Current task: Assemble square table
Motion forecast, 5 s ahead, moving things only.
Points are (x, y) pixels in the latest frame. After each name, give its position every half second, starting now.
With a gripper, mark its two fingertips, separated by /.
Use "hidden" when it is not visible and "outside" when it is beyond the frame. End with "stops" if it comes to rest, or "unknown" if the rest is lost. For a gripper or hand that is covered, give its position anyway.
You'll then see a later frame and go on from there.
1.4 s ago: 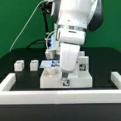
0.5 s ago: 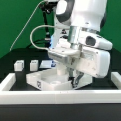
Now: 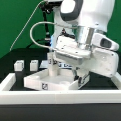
white square tabletop with attached legs: (57, 78) (61, 77) (65, 77) (66, 79) (65, 81) (76, 79) (77, 79) (81, 80) (86, 81) (88, 82) (88, 82)
gripper: (78, 83)/(76, 82) (86, 82)/(84, 81) (89, 81)/(87, 80) (92, 80)/(90, 79) (90, 81)/(88, 80) (104, 79)/(102, 78) (104, 79)/(102, 79) (111, 79)/(109, 79) (108, 80)/(106, 80) (112, 81)/(111, 80) (112, 82)/(99, 78)

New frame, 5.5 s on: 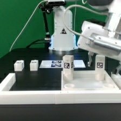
white square tabletop with attached legs: (89, 82) (89, 82) (89, 82) (89, 82) (89, 82) (87, 82) (85, 81) stops
gripper: (113, 75)/(93, 69) (106, 64)/(86, 58) (105, 64)/(85, 58) (88, 64)/(75, 59) (82, 64)/(74, 59) (70, 62)/(72, 59) (44, 51)/(54, 50) (43, 51)/(59, 52) (29, 52)/(47, 52) (18, 57)/(35, 56) (19, 57)/(36, 57)

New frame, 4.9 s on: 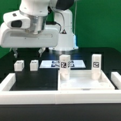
white table leg with tags: (34, 65) (34, 65) (34, 65) (34, 65) (34, 65) (34, 65) (34, 65) (34, 65) (34, 65) (36, 65) (39, 61)
gripper: (18, 57)/(36, 57) (24, 59)/(40, 58) (26, 60)/(42, 60) (24, 63)/(40, 64) (26, 62)/(42, 61) (27, 63)/(43, 62) (29, 64)/(44, 62) (28, 65)/(43, 64) (27, 67)/(42, 66) (32, 68)/(39, 67) (33, 67)/(39, 66)

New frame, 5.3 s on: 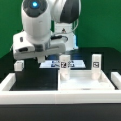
white table leg with tags: (41, 58) (41, 52) (41, 53) (37, 55) (43, 54) (57, 55) (60, 55) (75, 55) (79, 56) (84, 58) (93, 62)
gripper: (37, 59)/(44, 57) (37, 54)/(44, 53) (37, 55)/(45, 53) (32, 56)/(40, 56) (37, 53)/(46, 52) (51, 55)/(60, 54) (53, 55)/(62, 54) (73, 54)/(83, 53) (68, 54)/(78, 53) (81, 56)/(92, 55) (91, 61)/(102, 60)

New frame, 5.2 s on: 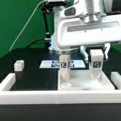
white table leg with tags: (96, 63) (100, 66) (103, 68) (105, 70) (106, 71) (107, 73) (108, 73) (107, 73) stops
gripper: (91, 62)/(102, 61) (97, 63)/(108, 62) (99, 67)/(109, 66) (100, 67)/(111, 66) (102, 69)/(113, 68) (102, 71)/(112, 70) (103, 71)/(113, 70) (97, 72)/(119, 71) (97, 70)/(119, 68) (94, 67)/(117, 64) (96, 70)/(118, 66)

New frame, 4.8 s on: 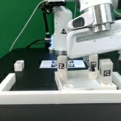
white square tabletop with attached legs: (84, 82) (85, 82) (85, 82) (87, 82) (90, 82) (93, 82) (94, 82) stops
white table leg with tags: (106, 72) (106, 72) (106, 72) (108, 73) (109, 73) (111, 73) (112, 73) (114, 73) stops
gripper: (95, 71)/(117, 67) (96, 70)/(119, 65) (100, 71)/(114, 68) (102, 70)/(112, 68) (102, 70)/(112, 69) (105, 70)/(115, 70) (111, 69)/(118, 70) (112, 68)/(118, 70) (106, 68)/outside (105, 70)/outside (105, 71)/outside

